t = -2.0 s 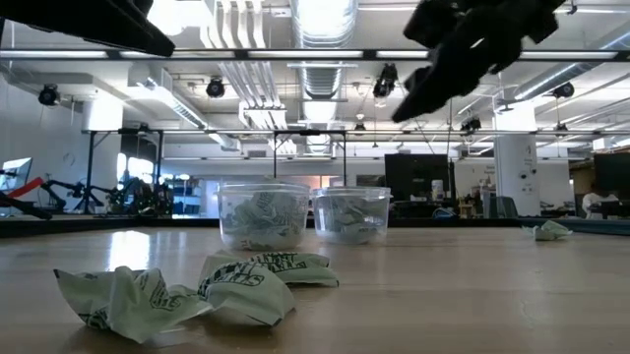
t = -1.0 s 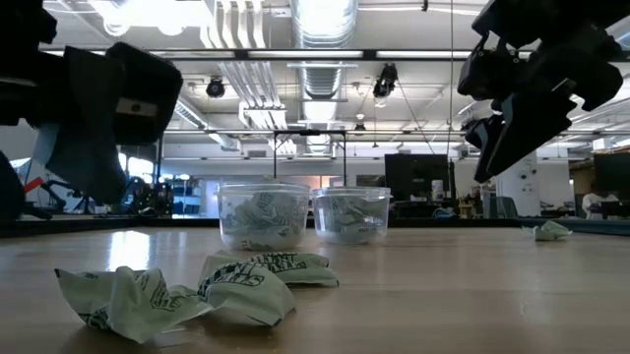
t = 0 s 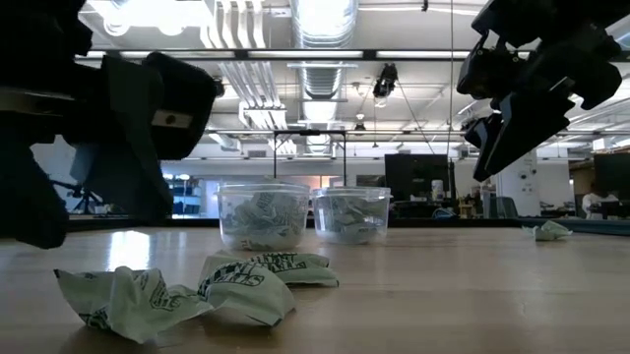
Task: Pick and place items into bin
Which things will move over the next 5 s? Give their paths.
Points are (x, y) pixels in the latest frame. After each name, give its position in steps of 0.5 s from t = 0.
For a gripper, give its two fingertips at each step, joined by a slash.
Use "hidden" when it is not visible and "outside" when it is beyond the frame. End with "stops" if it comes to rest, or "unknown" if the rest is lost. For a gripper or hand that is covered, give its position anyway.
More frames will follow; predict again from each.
crumpled pale green wrapper: (131, 303) (131, 304) (132, 303) (188, 231) (257, 150) (271, 147) (272, 163) (272, 177) (271, 188) (270, 198) (270, 201)
robot's left gripper: (161, 223)/(85, 242) (168, 260)/(94, 286) (132, 298)/(77, 319) (146, 268)/(145, 269) (249, 148)/(249, 148) (260, 166)/(260, 167) (254, 177)/(254, 177) (252, 163)/(252, 164) (244, 160)/(243, 169) (233, 95)/(229, 98) (221, 81)/(213, 80)
robot's right gripper: (488, 172)/(479, 178) (488, 172)/(478, 178) (487, 172)/(478, 177) (486, 172)/(478, 177) (483, 170)/(476, 174) (481, 169)/(475, 173) (481, 170)/(475, 173) (477, 169)/(472, 172) (475, 168)/(470, 171) (510, 197)/(506, 199) (546, 212)/(541, 212)

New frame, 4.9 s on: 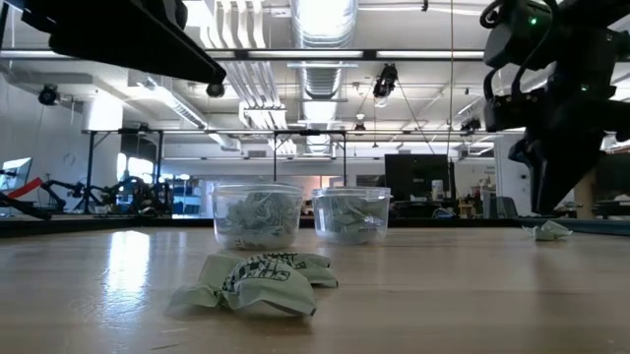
crumpled pale green wrapper: (548, 233) (548, 233) (548, 233) (550, 233) (548, 230) (543, 224) (497, 190) (425, 139) (383, 151) (361, 176) (356, 190)
robot's left gripper: (222, 80)/(213, 80) (222, 80)/(213, 80) (221, 81)/(213, 80) (221, 82)/(212, 82) (219, 86)/(210, 87) (218, 90)/(209, 90) stops
robot's right gripper: (542, 211)/(537, 211) (544, 221)/(540, 220) (538, 223)/(532, 221) (538, 226)/(533, 224) (540, 232)/(536, 230) (538, 230)/(536, 230) (493, 208)/(493, 208) (414, 134)/(414, 134) (372, 160)/(371, 160) (343, 173)/(343, 173) (344, 189)/(344, 189)

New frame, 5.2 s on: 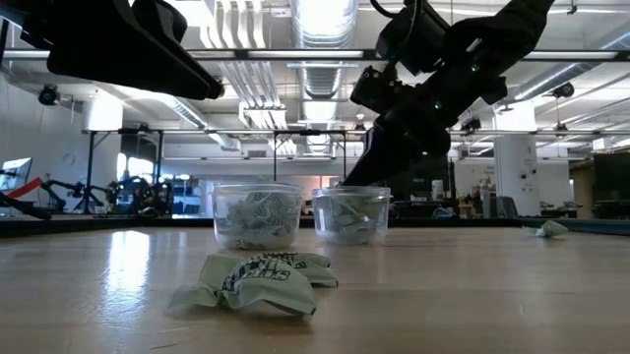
long pale green printed wrapper: (272, 269) (272, 269) (272, 269) (272, 269) (272, 269) (272, 269) (270, 267) (277, 264) (282, 253) (287, 143) (264, 124)
robot's left gripper: (217, 94)/(208, 95) (216, 95)/(207, 97) (209, 110)/(194, 111) (213, 165)/(189, 169) (239, 216)/(223, 223) (240, 225)/(210, 237) (245, 267)/(213, 286) (239, 276)/(225, 285) (240, 268)/(239, 269) (259, 156)/(259, 156) (243, 128)/(243, 128)
robot's right gripper: (344, 189)/(344, 189) (350, 166)/(344, 169) (422, 129)/(407, 138) (498, 125)/(479, 137) (515, 176)/(505, 179) (512, 176)/(504, 178) (511, 176)/(503, 178) (510, 176)/(504, 178) (509, 176)/(503, 178) stops

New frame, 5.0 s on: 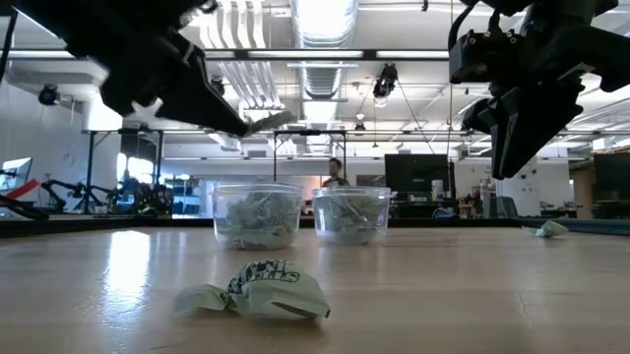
long pale green printed wrapper: (264, 124) (270, 149) (254, 179) (251, 196) stops
crumpled pale green wrapper: (548, 229) (548, 229) (548, 229) (548, 229) (548, 229) (548, 229) (548, 229) (546, 230) (545, 228) (486, 202) (416, 154)
robot's left gripper: (243, 128)/(243, 128) (245, 152)/(245, 152) (232, 163)/(231, 167) (237, 149)/(235, 155) (241, 138)/(239, 142) (239, 140)/(237, 143) (238, 140)/(236, 143) (238, 140)/(236, 143) (237, 140)/(234, 143) stops
robot's right gripper: (504, 175)/(499, 176) (504, 175)/(499, 177) (503, 175)/(498, 176) (505, 184)/(502, 183) (536, 197)/(535, 195) (553, 216)/(552, 209) (556, 223)/(556, 215) (549, 229)/(550, 223) (550, 228)/(550, 228) (495, 206)/(495, 206) (428, 154)/(428, 154)

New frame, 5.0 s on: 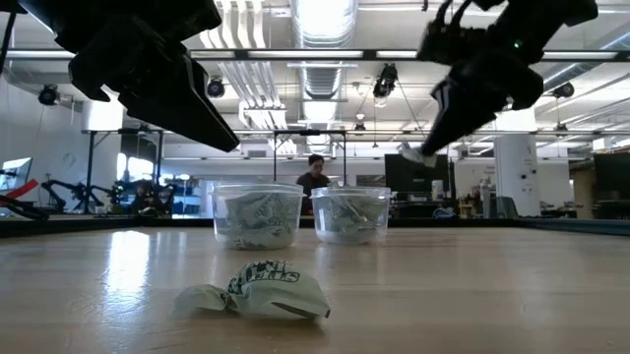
rounded pale green printed wrapper: (257, 291) (257, 291) (257, 291) (257, 291) (257, 291) (257, 291) (257, 291) (257, 291) (257, 291) (263, 291) (264, 204)
crumpled pale green wrapper: (416, 154) (374, 151) (358, 170) (360, 177) (358, 185) stops
robot's left gripper: (234, 142)/(231, 146) (234, 142)/(231, 145) (234, 142)/(231, 146) (234, 143)/(230, 146) (233, 143)/(230, 146) (204, 100)/(181, 98) (213, 100)/(142, 99) (276, 212)/(244, 222) (262, 278)/(227, 303) (246, 295)/(230, 308) (246, 213)/(246, 213)
robot's right gripper: (428, 154)/(428, 154) (384, 149)/(384, 149) (366, 167)/(366, 167) (368, 172)/(368, 172) (366, 169)/(364, 168) (381, 133)/(374, 133) (428, 119)/(418, 121) (429, 118)/(422, 119) (431, 119)/(423, 120) stops

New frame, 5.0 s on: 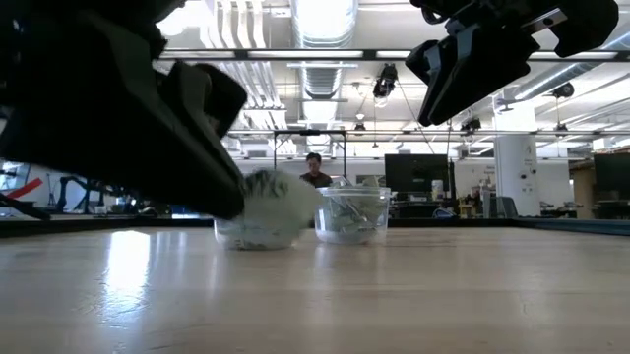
rounded pale green printed wrapper: (264, 204) (260, 109) (254, 146) (255, 160) (259, 191) stops
robot's left gripper: (246, 213)/(246, 213) (245, 92)/(245, 92) (241, 143)/(241, 144) (242, 154)/(242, 154) (255, 162)/(255, 169) (263, 97)/(264, 102) outside outside outside (188, 24)/(189, 17) (165, 41)/(163, 33)
robot's right gripper: (434, 122)/(427, 123) (434, 122)/(427, 123) (436, 124)/(429, 125) (433, 122)/(427, 123) (432, 121)/(425, 122) (407, 85)/(405, 84) (435, 6)/(432, 8) outside (465, 6)/(462, 9) (480, 34)/(478, 37) (493, 62)/(490, 65)

